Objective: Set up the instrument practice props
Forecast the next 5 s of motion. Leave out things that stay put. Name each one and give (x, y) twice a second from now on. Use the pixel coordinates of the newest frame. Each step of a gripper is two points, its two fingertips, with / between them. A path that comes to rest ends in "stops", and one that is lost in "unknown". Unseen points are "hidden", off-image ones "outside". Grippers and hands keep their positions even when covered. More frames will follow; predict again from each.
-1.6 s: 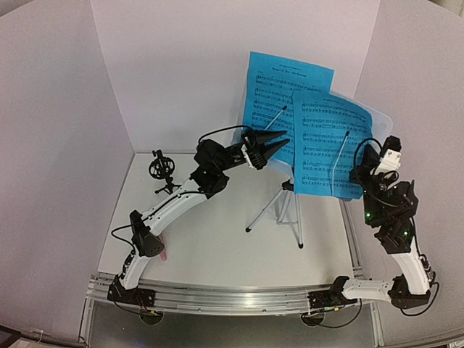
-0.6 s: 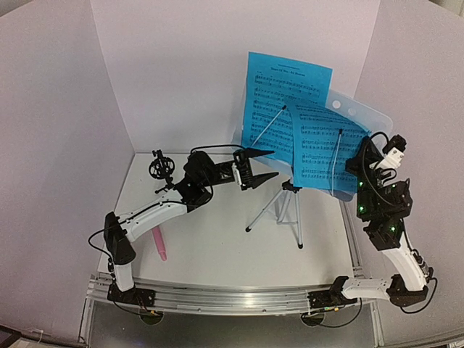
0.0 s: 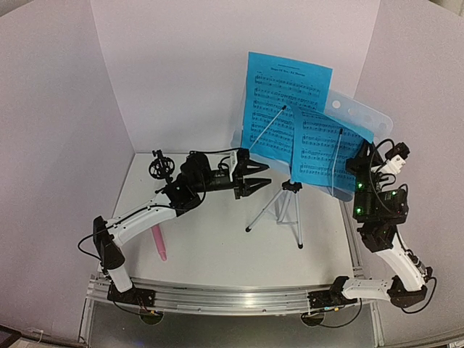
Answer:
blue music sheet without title: (329, 150) (327, 148) (326, 146) (332, 141) (339, 134) (343, 129) (342, 131) (339, 134) (339, 136) (337, 137) (335, 137)
left gripper: (270, 167)/(272, 181) (269, 165)/(272, 179) (269, 164)/(272, 178) (269, 164)/(272, 178) (270, 165)/(274, 179) (271, 166)/(274, 180) (275, 165)/(278, 181) (281, 164)/(285, 182) (287, 164)/(290, 184) stops
right gripper: (365, 140)/(368, 141) (362, 146)/(365, 146) (358, 151)/(362, 152) (367, 148)/(370, 149) (370, 149)/(373, 150) (371, 150)/(374, 151) (372, 150)/(375, 151) (371, 150)/(374, 151) (370, 153)/(373, 153) (368, 155)/(371, 155) (366, 154)/(370, 154)

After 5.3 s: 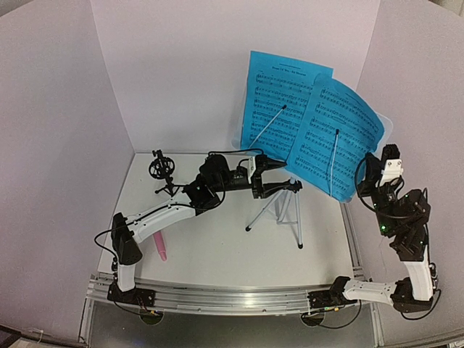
blue music sheet without title: (334, 136) (336, 134) (337, 133) (337, 133) (337, 133) (336, 133) (338, 133) (343, 132) stops
left gripper: (287, 164)/(290, 184) (281, 169)/(283, 190) (255, 155)/(258, 179) (220, 125)/(234, 147) (229, 127)/(241, 145) (239, 132)/(246, 142) (243, 135)/(247, 139) (244, 138)/(247, 142) (241, 139)/(244, 143) (240, 135)/(243, 143) (233, 136)/(239, 148)
right gripper: (367, 153)/(370, 154) (367, 154)/(381, 154) (363, 146)/(385, 147) (361, 148)/(385, 152) (355, 155)/(379, 159) (353, 158)/(377, 162) (354, 160)/(377, 164) (355, 161)/(378, 165) (355, 161)/(378, 165) (353, 160)/(376, 164) (357, 162)/(379, 165)

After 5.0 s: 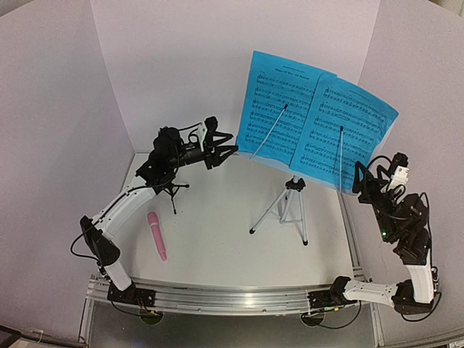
pink microphone: (157, 236) (157, 236) (157, 236) (157, 236) (157, 236) (157, 236) (153, 233) (137, 204) (132, 150) (153, 136) (156, 143)
left gripper: (233, 136)/(239, 148) (206, 133)/(218, 151) (170, 145)/(184, 163) (153, 173)/(168, 186) (149, 210)/(163, 215) (148, 231)/(163, 229) (146, 230)/(157, 227) (131, 199)/(140, 196) (126, 143)/(137, 141) (147, 132)/(160, 132) (151, 139)/(163, 139)
right gripper: (357, 162)/(379, 165) (333, 168)/(351, 160) (269, 185)/(283, 170) (237, 212)/(247, 196) (230, 244)/(235, 231) (233, 258)/(237, 246) (236, 257)/(240, 244) (235, 256)/(239, 244) (233, 256)/(236, 244) stops

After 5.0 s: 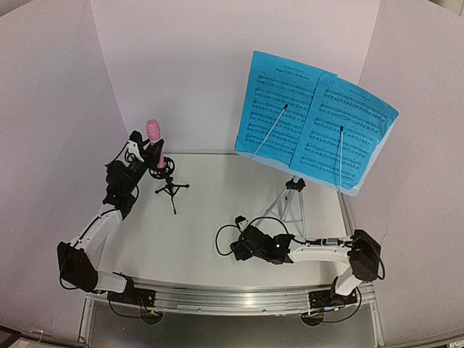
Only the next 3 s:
pink microphone: (156, 144) (159, 158) (165, 171) stops
left gripper: (151, 140)/(163, 140) (151, 149)/(165, 150) (138, 149)/(160, 155) (126, 180)/(151, 186) (126, 189)/(151, 196) (125, 195)/(149, 200) (119, 202)/(142, 204)
right gripper: (232, 254)/(236, 241) (232, 253)/(237, 240) (238, 249)/(244, 237) (263, 247)/(271, 238) (293, 238)/(303, 232) (318, 220)/(331, 217) (325, 219)/(342, 217)

